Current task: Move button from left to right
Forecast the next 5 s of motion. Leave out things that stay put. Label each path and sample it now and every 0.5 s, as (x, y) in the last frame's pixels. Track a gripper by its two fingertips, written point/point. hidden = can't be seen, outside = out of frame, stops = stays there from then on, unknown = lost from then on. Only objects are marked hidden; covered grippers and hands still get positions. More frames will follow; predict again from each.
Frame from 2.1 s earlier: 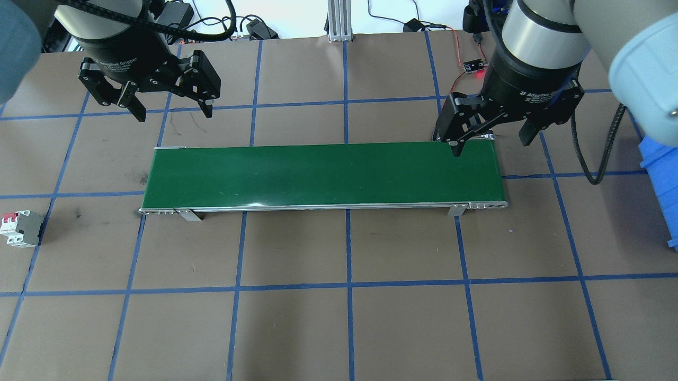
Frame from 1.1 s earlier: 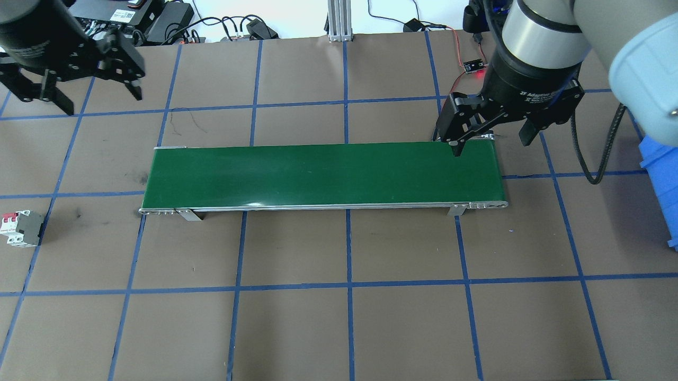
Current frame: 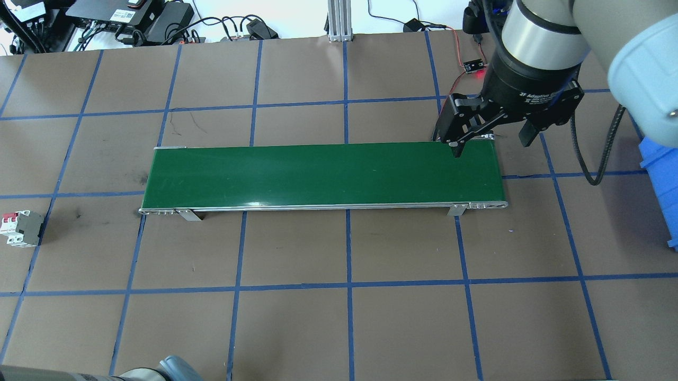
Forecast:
robot's left gripper: outside outside outside outside outside outside outside outside outside outside (91, 173)/(91, 173)

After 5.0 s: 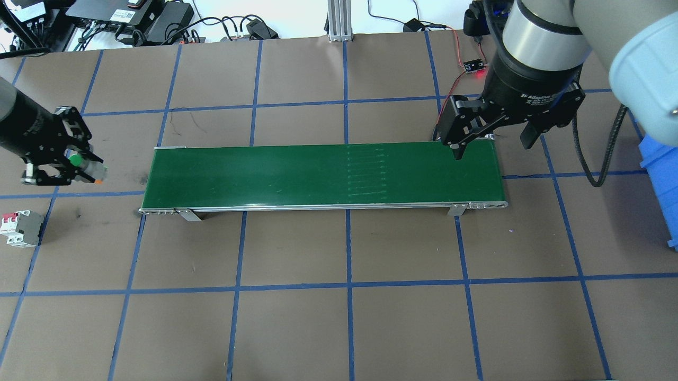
green push button switch: (89, 168) (145, 156) (151, 151) (160, 150) (165, 154) (168, 159) (179, 164) (207, 164) (237, 163) (266, 162) (295, 162)
robot's left gripper: (90, 173)/(90, 173) (149, 159)/(149, 159) (154, 152)/(154, 152) (163, 151)/(163, 151) (167, 154)/(167, 154) (170, 162)/(170, 157) (168, 178)/(172, 148) (161, 177)/(168, 149) (138, 161)/(165, 127) (149, 116)/(195, 87) (141, 82)/(203, 65)
robot's right gripper: (457, 153)/(524, 143) (457, 153)/(524, 144) (457, 153)/(524, 144) (457, 155)/(524, 145) (457, 155)/(524, 145) (457, 155)/(524, 145) (458, 155)/(525, 145) (457, 154)/(523, 144) (443, 142)/(501, 132) (414, 146)/(457, 138) (410, 151)/(450, 145)

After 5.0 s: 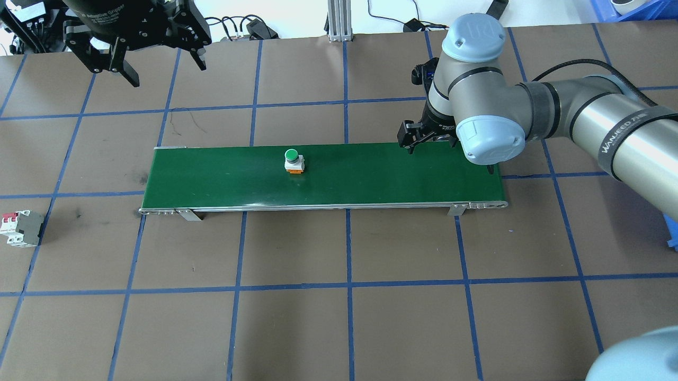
green push button switch: (295, 162) (324, 161) (353, 161) (381, 160) (409, 160) (454, 157) (546, 123) (657, 111) hidden hidden hidden
robot's left gripper: (141, 82)/(202, 65) (149, 77)/(213, 63) (149, 79)/(214, 65) (148, 80)/(213, 66) (145, 93)/(211, 80) stops
robot's right gripper: (410, 151)/(450, 144) (404, 147)/(441, 153) (403, 145)/(440, 154) (387, 141)/(424, 153) (402, 152)/(413, 155) (439, 172)/(439, 172) (536, 133)/(536, 133) (669, 116)/(669, 116) outside outside outside

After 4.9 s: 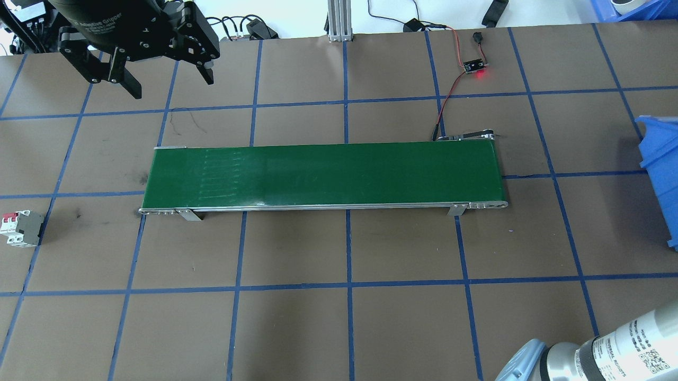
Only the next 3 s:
robot's right gripper: outside outside outside outside (521, 124)/(571, 101) (438, 138)/(496, 120) (434, 138)/(493, 122)

